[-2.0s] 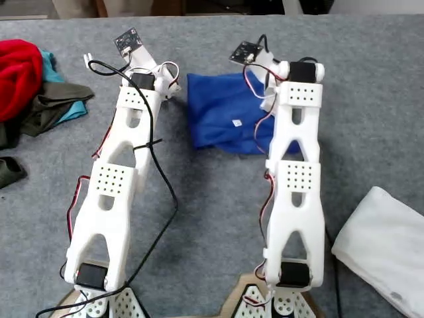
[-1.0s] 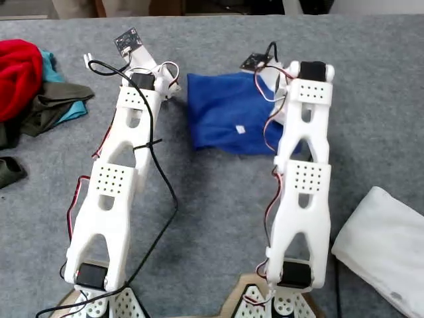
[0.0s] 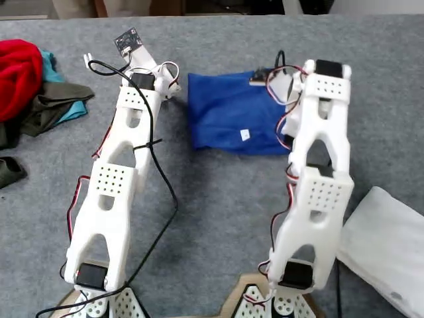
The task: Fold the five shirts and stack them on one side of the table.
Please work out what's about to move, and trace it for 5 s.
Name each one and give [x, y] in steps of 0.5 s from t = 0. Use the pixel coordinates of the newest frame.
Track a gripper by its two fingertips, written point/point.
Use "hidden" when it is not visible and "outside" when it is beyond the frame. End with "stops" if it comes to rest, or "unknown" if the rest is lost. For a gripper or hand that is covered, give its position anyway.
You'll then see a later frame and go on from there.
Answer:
right gripper: [295, 140]/[301, 137] [273, 127]/[280, 124] [281, 131]/[288, 128] [284, 134]/[290, 131] [278, 133]/[284, 131] [279, 127]/[286, 125] [282, 128]/[288, 125] [290, 130]/[296, 128] [291, 135]/[298, 133] [291, 128]/[297, 125] [289, 117]/[296, 113]

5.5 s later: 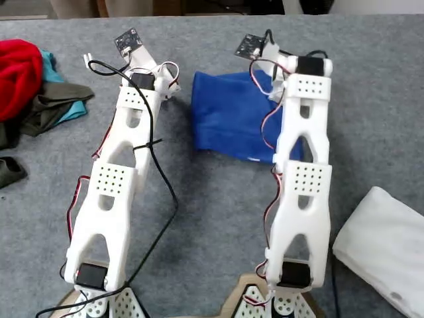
blue shirt: [247, 116] [247, 116] [247, 115] [245, 111] [242, 107] stops
left gripper: [151, 101]/[158, 97] [151, 101]/[158, 97] [151, 101]/[158, 97] [151, 101]/[158, 97] [151, 101]/[158, 97] [154, 94]/[161, 90] [166, 93]/[173, 89] [181, 99]/[189, 96] [181, 101]/[188, 98] [177, 98]/[185, 96] [182, 105]/[189, 104]
right gripper: [288, 106]/[294, 102] [290, 105]/[296, 101] [291, 103]/[297, 98] [286, 91]/[292, 86] [281, 82]/[286, 78] [299, 82]/[305, 78] [310, 100]/[317, 97] [307, 128]/[315, 126] [309, 136]/[317, 134] [313, 129]/[321, 127] [301, 107]/[308, 104]

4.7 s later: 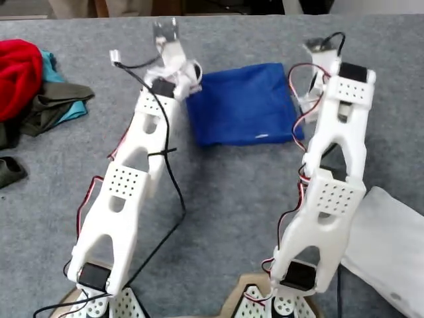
left gripper: [176, 97]/[184, 95] [186, 110]/[193, 110] [196, 126]/[203, 126] [194, 126]/[202, 126] [192, 135]/[200, 135] [189, 134]/[196, 133] [177, 123]/[184, 122] [161, 109]/[168, 108] [148, 97]/[154, 95] stops
right gripper: [315, 123]/[323, 122] [291, 95]/[299, 93] [287, 91]/[294, 88] [286, 91]/[293, 87] [289, 87]/[296, 84] [280, 96]/[287, 93] [278, 102]/[285, 99] [282, 103]/[291, 102] [286, 107]/[295, 108] [278, 116]/[292, 123] [269, 118]/[280, 131]

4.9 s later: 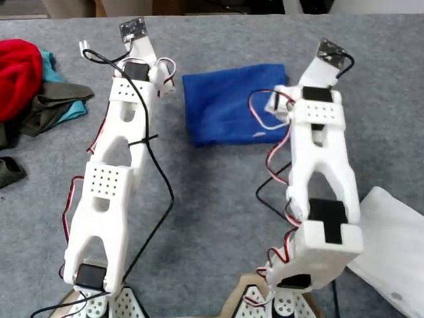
blue shirt: [240, 106] [240, 106] [240, 106] [275, 125] [310, 144] [344, 169] [373, 216] [390, 248] [388, 255] stops
left gripper: [148, 99]/[155, 97] [147, 99]/[153, 97] [145, 99]/[152, 97] [146, 101]/[152, 99] [146, 102]/[153, 100] [143, 102]/[149, 100] [123, 93]/[130, 91] [102, 86]/[110, 85] [88, 85]/[96, 83] outside outside
right gripper: [270, 117]/[282, 131] [265, 121]/[275, 132] [260, 125]/[268, 134] [298, 131]/[304, 139] [336, 138]/[341, 145] [366, 143]/[370, 150] outside outside outside outside [335, 168]/[361, 184]

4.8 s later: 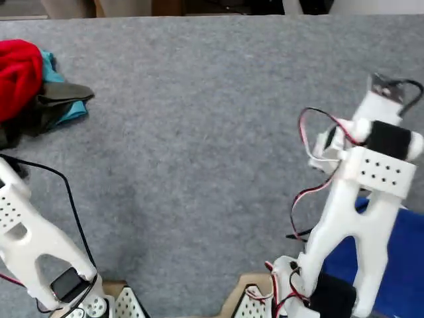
red shirt: [13, 77] [13, 77] [29, 74] [90, 72] [185, 117] [188, 145] [193, 166] [195, 170] [195, 170] [196, 170] [204, 168]
left gripper: outside [0, 111]/[7, 101] [35, 90]/[40, 87] [107, 70]/[113, 69] [183, 117]/[189, 117] [196, 162]/[224, 159] [114, 123]/[150, 95] [69, 136]/[106, 111] [56, 166]/[91, 147] [65, 186]/[96, 166] [66, 187]/[97, 169]
right gripper: [335, 170]/[361, 187] [335, 166]/[361, 180] [334, 166]/[361, 180] [339, 170]/[366, 184] [367, 185]/[393, 198] [373, 187]/[399, 201] [360, 184]/[386, 198] [288, 150]/[311, 154] [220, 130]/[237, 128] [208, 136]/[216, 135] [244, 136]/[249, 136]

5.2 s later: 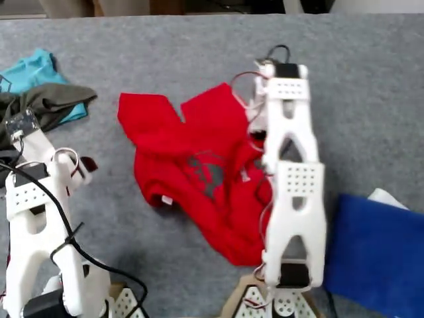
red shirt: [210, 167] [234, 172] stops
left gripper: [65, 185]/[96, 166] [109, 146]/[137, 126] [118, 133]/[145, 116] [128, 120]/[153, 107] [136, 110]/[159, 100] [137, 115]/[158, 106] [134, 108]/[157, 98] [132, 110]/[153, 100] [131, 115]/[148, 105] [132, 114]/[151, 103] [134, 113]/[143, 106]
right gripper: [264, 138]/[270, 138] [317, 142]/[323, 143] [317, 139]/[322, 140] [316, 136]/[321, 137] [315, 134]/[321, 135] [315, 134]/[321, 135] [314, 135]/[320, 137] [314, 136]/[319, 137] [314, 136]/[319, 137] [316, 131]/[321, 132] [316, 122]/[322, 123]

